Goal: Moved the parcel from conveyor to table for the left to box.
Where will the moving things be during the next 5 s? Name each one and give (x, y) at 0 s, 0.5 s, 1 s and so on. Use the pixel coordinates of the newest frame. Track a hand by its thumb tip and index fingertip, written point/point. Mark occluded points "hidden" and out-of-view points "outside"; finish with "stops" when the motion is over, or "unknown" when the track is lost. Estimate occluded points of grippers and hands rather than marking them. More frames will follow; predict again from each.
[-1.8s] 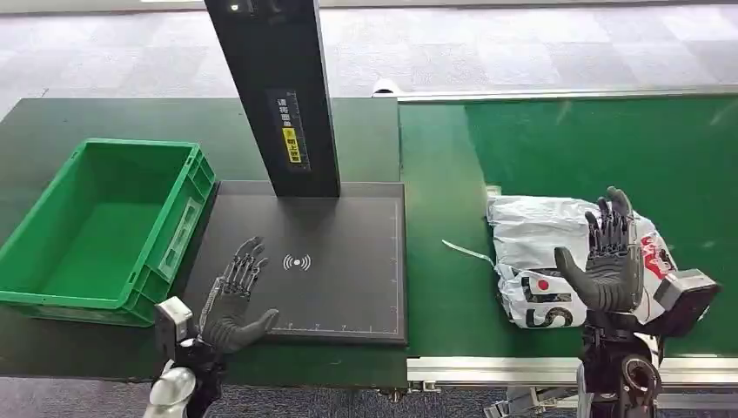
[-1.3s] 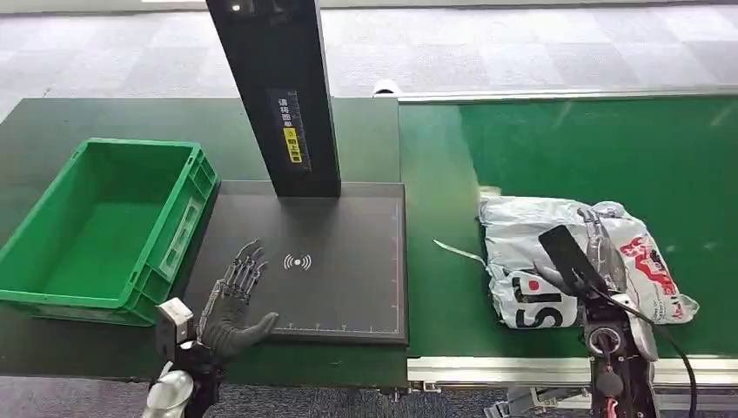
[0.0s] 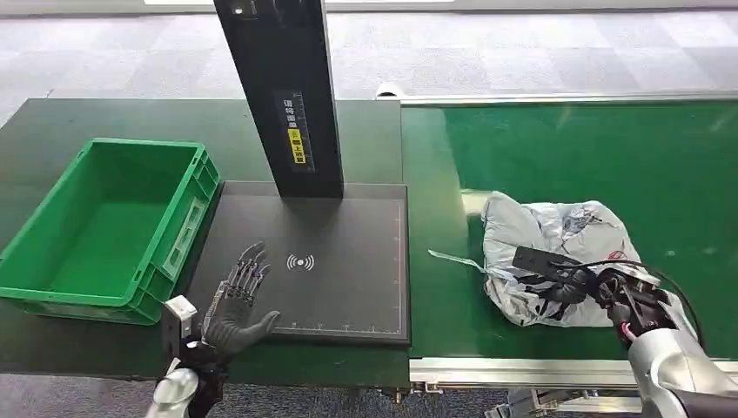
white plastic parcel with red print: (563, 263) (549, 242) (597, 162) (477, 199) (413, 228) (392, 242) (335, 261) (327, 264) (318, 267) (311, 269) (311, 269)
left robot hand: (278, 313)/(269, 267) (259, 327)/(249, 275) (240, 320)/(227, 264) (232, 300)/(218, 242) (228, 292)/(215, 233) (233, 290)/(224, 230) (253, 282)/(248, 218) (266, 280)/(259, 218) (279, 279)/(271, 218) (288, 280)/(279, 220) (301, 289)/(278, 225)
right robot hand: (525, 289)/(542, 261) (507, 245)/(502, 215) (594, 214)/(588, 177) (471, 244)/(479, 214) (404, 255)/(414, 233) (382, 264)/(387, 242) (324, 284)/(332, 255) (324, 285)/(329, 236) (324, 286)/(327, 218) (330, 289)/(329, 203) (346, 282)/(348, 194)

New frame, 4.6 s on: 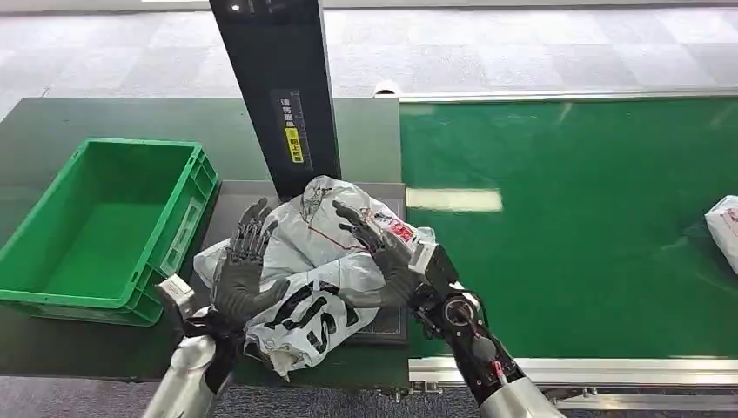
white plastic parcel with red print: (311, 269) (311, 269) (312, 268) (311, 266) (306, 263) (289, 250) (214, 203) (97, 154) (64, 145) (67, 168) (80, 206)
white plastic parcel with red print: (732, 234) (728, 240) (725, 245) (722, 249) (718, 252) (715, 255) (710, 258) (704, 262) (699, 265) (693, 268) (686, 270)
left robot hand: (287, 282)/(277, 223) (307, 291)/(285, 224) (317, 295)/(314, 235) (314, 293)/(324, 252) (310, 287)/(305, 260) (290, 276)/(276, 258) (216, 249)/(199, 227) (125, 227)/(95, 197) (82, 220)/(44, 188) (100, 206)/(65, 187) (128, 205)/(101, 197)
right robot hand: (339, 293)/(334, 202) (349, 281)/(352, 194) (358, 279)/(367, 198) (370, 279)/(383, 202) (382, 275)/(401, 203) (392, 271)/(415, 202) (393, 264)/(420, 198) (393, 261)/(421, 196) (392, 261)/(420, 195) (395, 265)/(425, 199) (402, 267)/(431, 201)

